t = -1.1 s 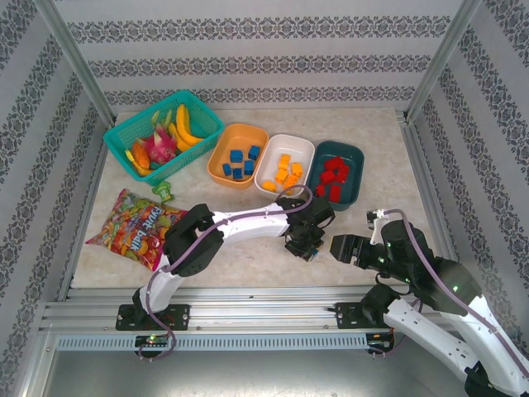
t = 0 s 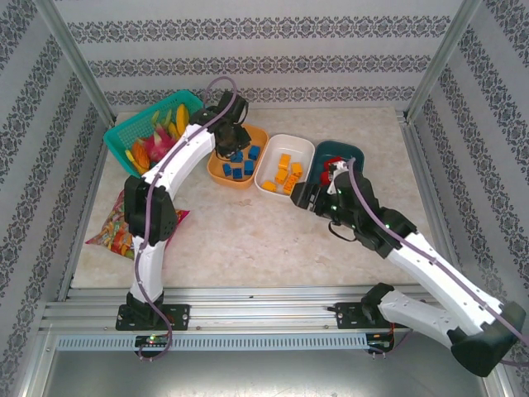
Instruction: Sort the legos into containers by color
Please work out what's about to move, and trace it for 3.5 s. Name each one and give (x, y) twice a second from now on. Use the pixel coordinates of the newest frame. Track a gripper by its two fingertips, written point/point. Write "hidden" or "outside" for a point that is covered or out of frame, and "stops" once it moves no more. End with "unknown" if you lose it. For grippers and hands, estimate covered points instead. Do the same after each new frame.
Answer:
blue lego brick: (234, 155) hidden (244, 145) stops
orange lego brick: (296, 194) (290, 186) stops
robot's left gripper: (237, 150)/(243, 147) (238, 143)/(244, 140) (236, 148)/(247, 141) (219, 131)/(241, 118) (167, 175)/(198, 164) (132, 214)/(165, 210) (140, 205)/(168, 200) (148, 194)/(176, 190)
robot's right gripper: (294, 190)/(313, 197) (285, 152)/(301, 162) (283, 150)/(299, 160) (290, 157)/(309, 164) (322, 171)/(353, 176) (353, 200)/(385, 205) (353, 192)/(383, 196) (347, 182)/(375, 185)

